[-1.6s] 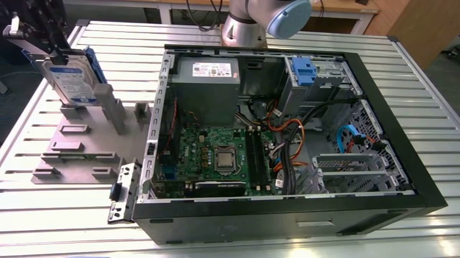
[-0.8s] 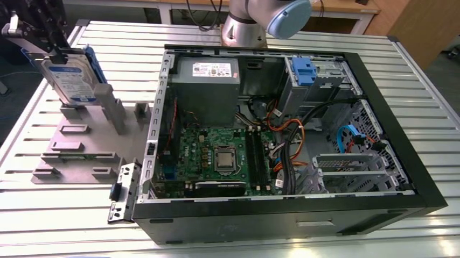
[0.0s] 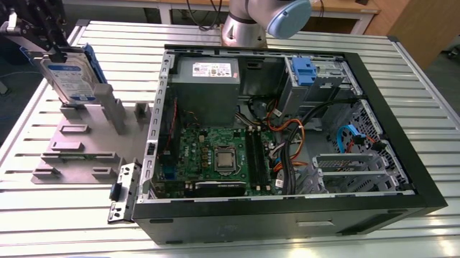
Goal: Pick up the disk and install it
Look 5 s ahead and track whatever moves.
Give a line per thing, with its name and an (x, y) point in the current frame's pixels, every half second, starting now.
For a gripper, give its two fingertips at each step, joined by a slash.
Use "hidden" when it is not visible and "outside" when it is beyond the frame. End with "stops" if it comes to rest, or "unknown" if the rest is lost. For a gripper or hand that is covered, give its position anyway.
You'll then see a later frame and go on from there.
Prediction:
hard disk in blue caddy: (72, 78) (71, 76) (70, 75) (70, 73) (69, 72) (68, 70) (68, 69) (67, 68) stops
black robot gripper: (58, 61)/(61, 56) (57, 59)/(60, 54) (55, 57)/(58, 51) (54, 54)/(57, 49) (53, 52)/(56, 47) (52, 50)/(54, 45) (51, 49)/(54, 44) (50, 48)/(53, 43) stops

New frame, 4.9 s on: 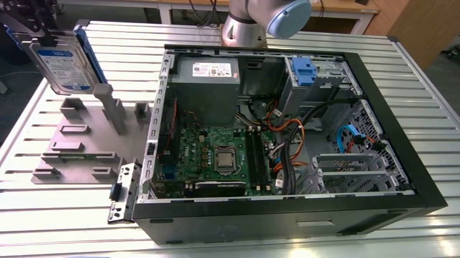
hard disk in blue caddy: (66, 65) (66, 64) (65, 64) (65, 64) (65, 62) (64, 61) (63, 60) (63, 60) (63, 59) (60, 54) (57, 50)
black robot gripper: (48, 45)/(51, 40) (47, 44)/(50, 39) (47, 43)/(50, 38) (47, 42)/(50, 37) (46, 41)/(49, 36) (45, 39)/(48, 34) (45, 39)/(48, 34) (44, 37)/(47, 32) (43, 36)/(46, 31) (40, 30)/(42, 25) (36, 24)/(39, 19)

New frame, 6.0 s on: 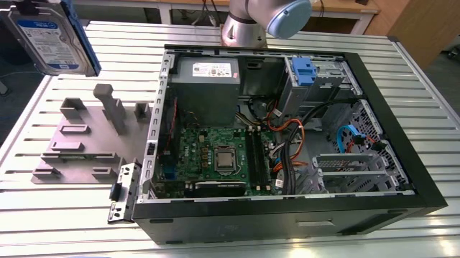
hard disk in blue caddy: (52, 41) (48, 34) (44, 27) (40, 19) (37, 14) (39, 13) (44, 13) (51, 14) (57, 14) (63, 14) (69, 14)

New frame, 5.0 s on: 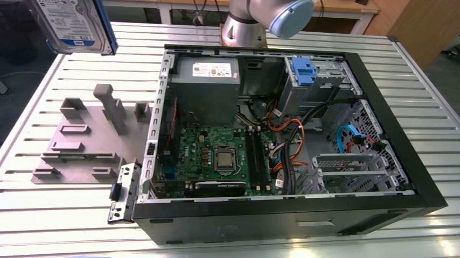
hard disk in blue caddy: (69, 14) (75, 14) (82, 15) (89, 15) (94, 15) (98, 16) (104, 16) (109, 16) (115, 16) (121, 16) (128, 16)

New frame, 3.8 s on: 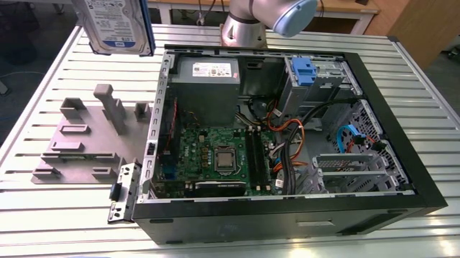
hard disk in blue caddy: (113, 16) (119, 16) (125, 16) (131, 16) (138, 16) (139, 16) (140, 16) (144, 16) (151, 17) (159, 17) (167, 18)

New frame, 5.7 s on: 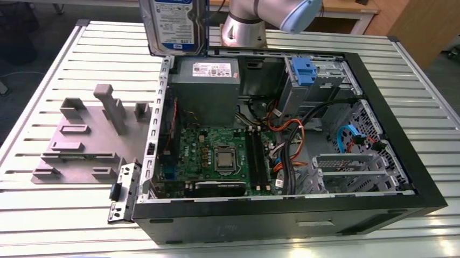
hard disk in blue caddy: (176, 18) (182, 18) (188, 19) (195, 19) (203, 19) (212, 19) (221, 20) (229, 20) (238, 21) (246, 21) (252, 21)

